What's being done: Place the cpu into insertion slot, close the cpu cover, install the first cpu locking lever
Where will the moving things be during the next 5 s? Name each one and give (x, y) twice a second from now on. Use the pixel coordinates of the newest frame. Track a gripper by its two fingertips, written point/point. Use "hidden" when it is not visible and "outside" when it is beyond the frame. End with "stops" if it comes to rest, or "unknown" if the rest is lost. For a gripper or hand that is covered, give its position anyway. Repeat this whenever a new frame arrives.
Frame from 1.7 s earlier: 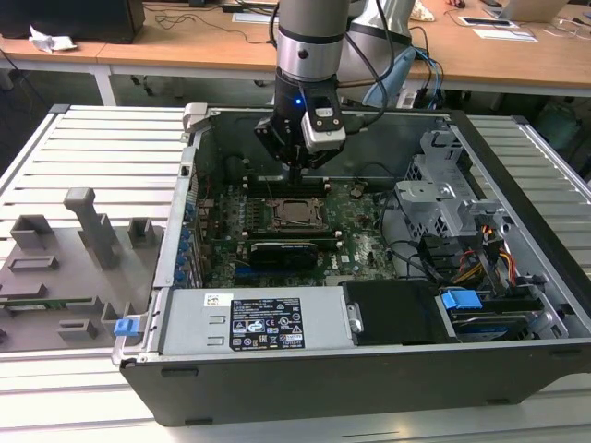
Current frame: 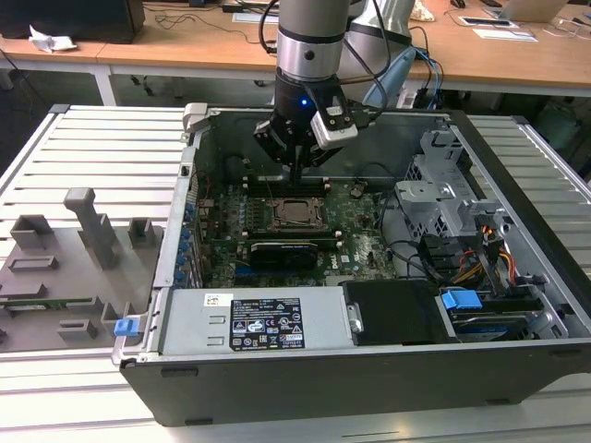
gripper: (296, 187)/(293, 186) (296, 187)/(293, 187) (296, 187)/(293, 187) (295, 187)/(291, 187) (286, 186)/(283, 186) (281, 186)/(281, 186) (275, 186)/(274, 186) (268, 186)/(268, 186) (259, 186)/(259, 186) (253, 185)/(253, 185) (253, 181)/(253, 181)

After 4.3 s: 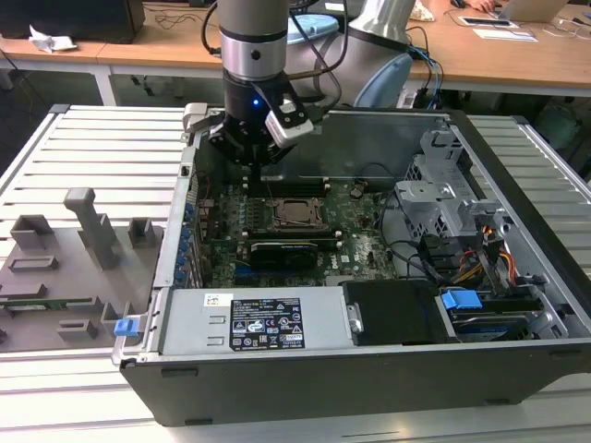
thin metal CPU locking lever: (270, 190) (270, 190) (270, 190) (270, 190) (270, 190) (271, 189) (272, 189) (274, 189) (284, 190) stops
gripper: (255, 186)/(255, 186) (253, 181)/(253, 181) (253, 181)/(253, 181) (255, 177)/(255, 177) (260, 178)/(259, 178) (261, 178)/(261, 178) (264, 178)/(264, 178) (266, 179)/(265, 179) (279, 179)/(279, 179) (288, 179)/(287, 179) (288, 179)/(288, 179)

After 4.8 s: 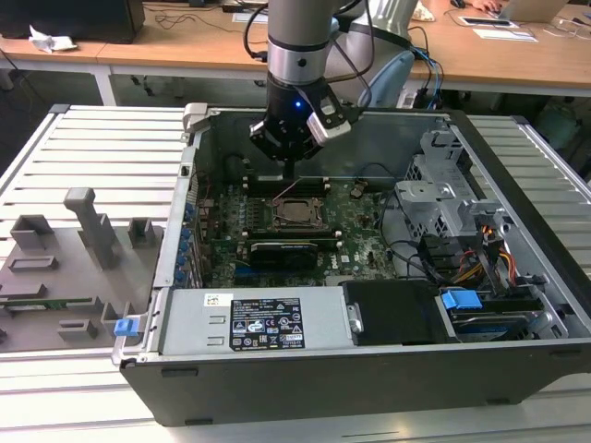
gripper: (288, 179)/(288, 179) (288, 181)/(288, 181) (288, 182)/(288, 182) (288, 180)/(287, 180) (291, 182)/(290, 182) (293, 183)/(293, 183) (294, 184)/(294, 184) (295, 184)/(295, 184) (298, 186)/(298, 186) (301, 189)/(301, 189) (303, 191)/(303, 191)

